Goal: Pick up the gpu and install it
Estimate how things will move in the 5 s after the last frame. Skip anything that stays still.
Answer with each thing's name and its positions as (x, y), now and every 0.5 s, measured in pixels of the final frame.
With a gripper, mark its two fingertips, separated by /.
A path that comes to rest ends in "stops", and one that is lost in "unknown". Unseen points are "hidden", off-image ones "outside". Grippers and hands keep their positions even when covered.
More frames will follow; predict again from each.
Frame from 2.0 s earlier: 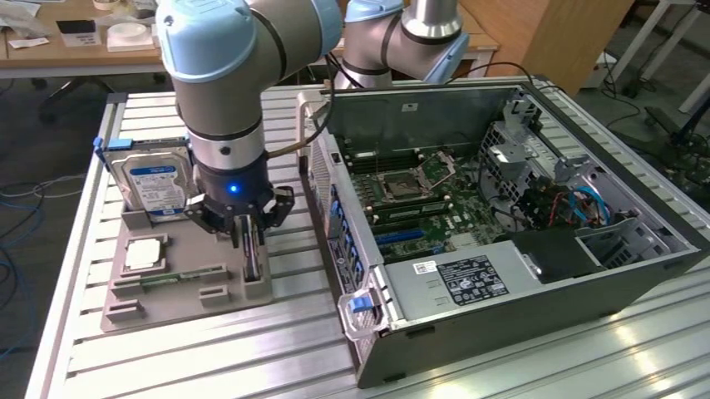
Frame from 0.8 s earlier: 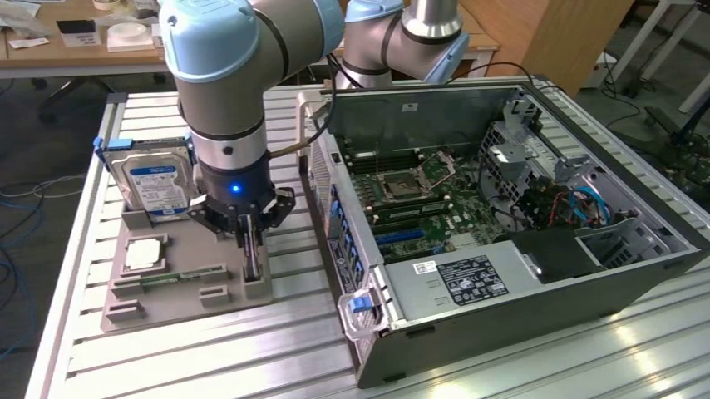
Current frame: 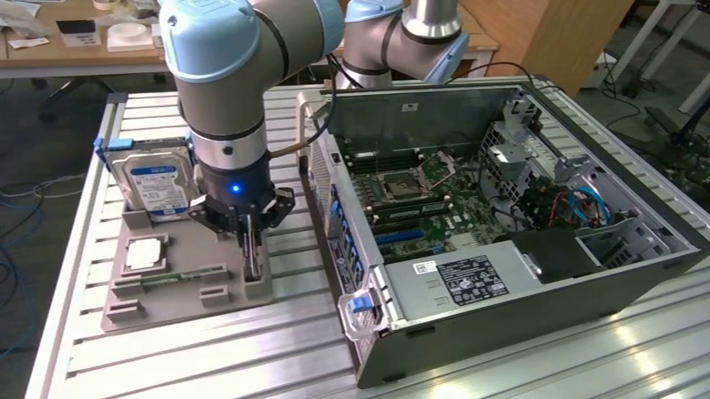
graphics card: (250, 241) (250, 239) (250, 238) (250, 237) (249, 235) (249, 231) (248, 228) (247, 224) (246, 221) (246, 218) (245, 215)
gripper: (257, 242)/(244, 244) (257, 242)/(244, 244) (257, 242)/(244, 243) (256, 239)/(243, 241) (256, 235)/(243, 237) (256, 232)/(242, 233) (255, 229)/(242, 231) (255, 226)/(241, 227) (254, 223)/(240, 224) stops

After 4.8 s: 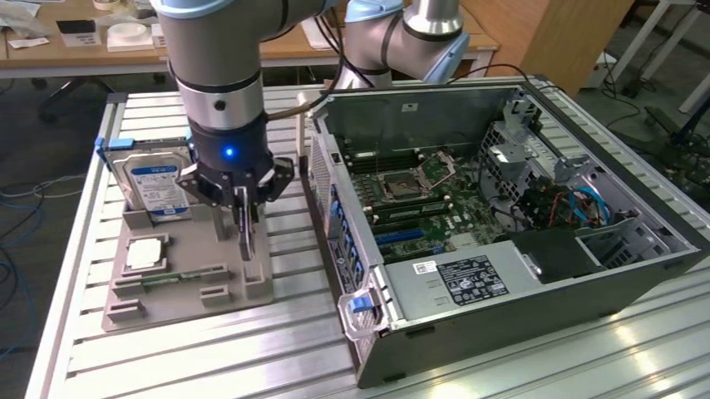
graphics card: (245, 216) (244, 213) (244, 210) (243, 205) (242, 200) (241, 195) (240, 189) (239, 183) (238, 178) stops
gripper: (254, 218)/(239, 220) (253, 216)/(239, 217) (253, 212)/(238, 213) (252, 207)/(238, 209) (251, 202)/(237, 204) (251, 197)/(236, 198) (250, 191)/(235, 192) (249, 183)/(233, 185) (248, 178)/(232, 179) stops

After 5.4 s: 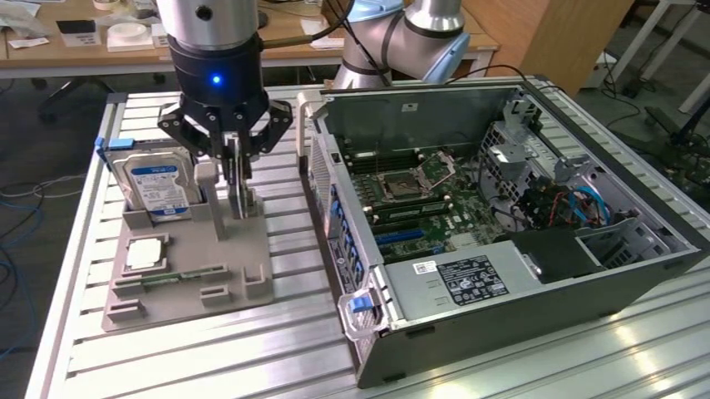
graphics card: (236, 172) (236, 171) (235, 165) (233, 152) (230, 138) (228, 124) (225, 106) (221, 87) (218, 67) (214, 49) (214, 51)
gripper: (246, 175)/(230, 176) (246, 175)/(230, 176) (245, 169)/(229, 169) (243, 155)/(226, 156) (241, 139)/(224, 140) (239, 123)/(221, 123) (236, 105)/(217, 105) (234, 85)/(214, 85) (231, 64)/(210, 64) (229, 53)/(208, 52) (230, 57)/(208, 57)

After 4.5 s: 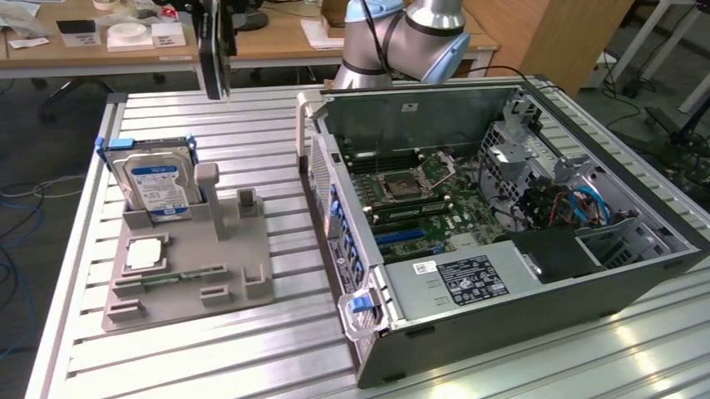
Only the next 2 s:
graphics card: (214, 49) (214, 51) (216, 56) (217, 62) (217, 63)
gripper: (229, 53)/(208, 52) (230, 57)/(208, 57) (231, 64)/(210, 64) stops

